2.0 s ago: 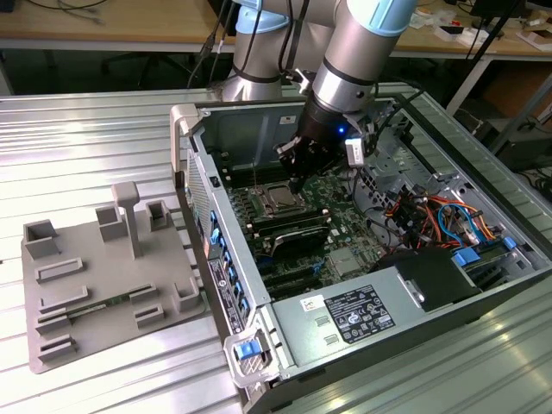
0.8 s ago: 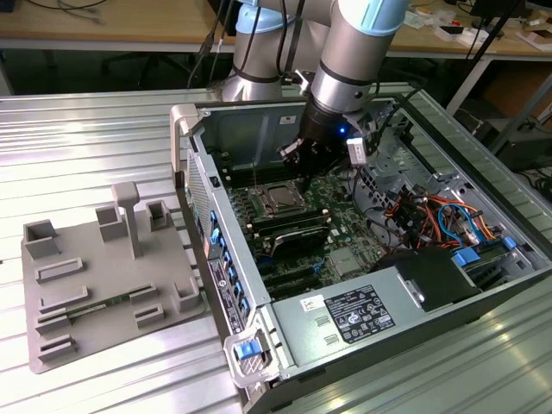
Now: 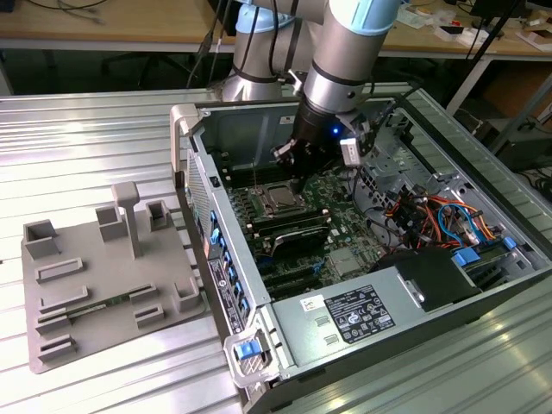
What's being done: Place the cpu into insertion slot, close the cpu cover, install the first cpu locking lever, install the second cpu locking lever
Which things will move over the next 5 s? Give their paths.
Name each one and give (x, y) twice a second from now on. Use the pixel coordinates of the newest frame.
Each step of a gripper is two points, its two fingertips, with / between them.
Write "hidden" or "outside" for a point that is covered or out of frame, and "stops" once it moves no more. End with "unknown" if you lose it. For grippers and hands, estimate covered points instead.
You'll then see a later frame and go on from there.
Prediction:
gripper: (295, 189)/(294, 189) (283, 191)/(283, 191) (280, 189)/(280, 189) (281, 185)/(281, 185) (276, 186)/(276, 186) (267, 185)/(266, 186) (259, 183)/(259, 183) (253, 180)/(253, 180) (251, 176)/(251, 176) (250, 172)/(249, 172) (248, 167)/(247, 167)

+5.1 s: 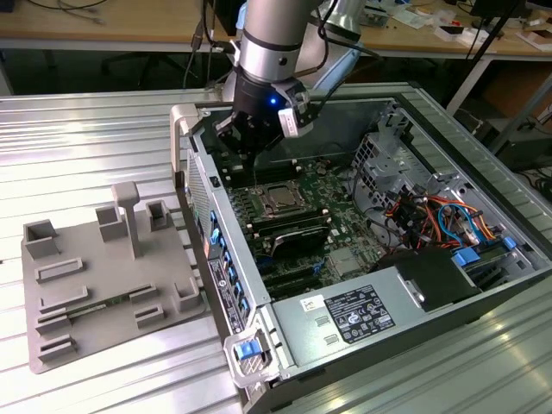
thin metal cpu locking lever: (254, 174) (259, 173) (263, 173) (268, 175) (272, 176) stops
gripper: (248, 166)/(247, 166) (256, 165)/(256, 165) (259, 165)/(259, 165) (260, 167)/(260, 167) (262, 170)/(261, 170) (265, 173)/(265, 173) (267, 176)/(267, 176) (270, 177)/(270, 177) (271, 178)/(271, 178) (265, 178)/(264, 178) (264, 177)/(264, 177)

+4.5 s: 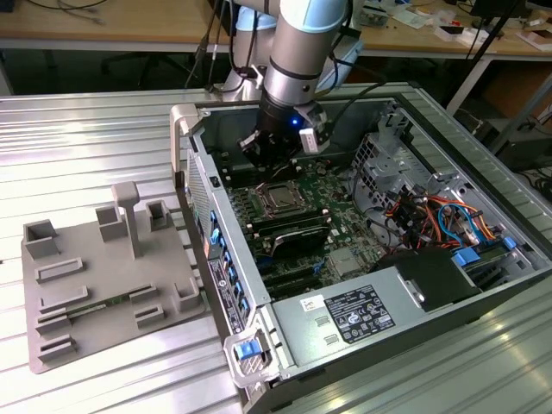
gripper: (265, 178)/(264, 178) (264, 177)/(264, 177) (265, 178)/(265, 178) (270, 179)/(270, 179) (273, 180)/(273, 180) (276, 180)/(276, 180) (277, 180)/(277, 180) (279, 181)/(279, 181) (282, 181)/(282, 181) stops

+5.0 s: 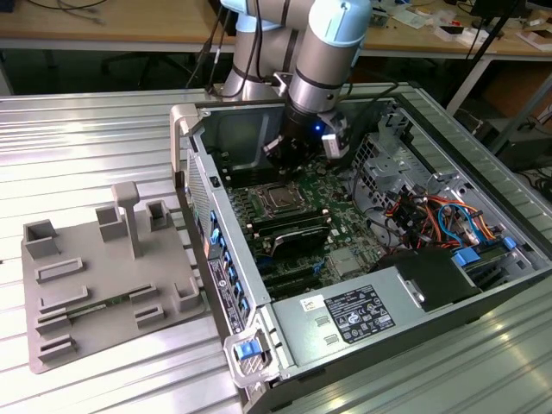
gripper: (284, 180)/(283, 180) (285, 178)/(285, 178) (288, 184)/(288, 184) (292, 191)/(292, 191) (295, 194)/(295, 194) (297, 188)/(297, 188) (297, 187)/(297, 188) (297, 187)/(297, 187) (297, 187)/(297, 187) (298, 188)/(298, 188) (301, 193)/(301, 194)

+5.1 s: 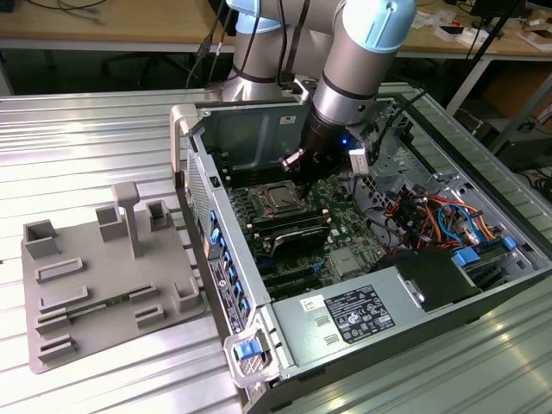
thin metal cpu locking lever: (307, 196) (307, 196) (305, 197) (301, 199) (296, 203) (291, 207) (285, 211) stops
gripper: (301, 194)/(301, 194) (306, 199)/(306, 199) (308, 204)/(308, 204) (306, 206)/(306, 207) (296, 209)/(295, 209) (285, 211)/(285, 211) (273, 213)/(273, 213) (268, 214)/(267, 214) stops

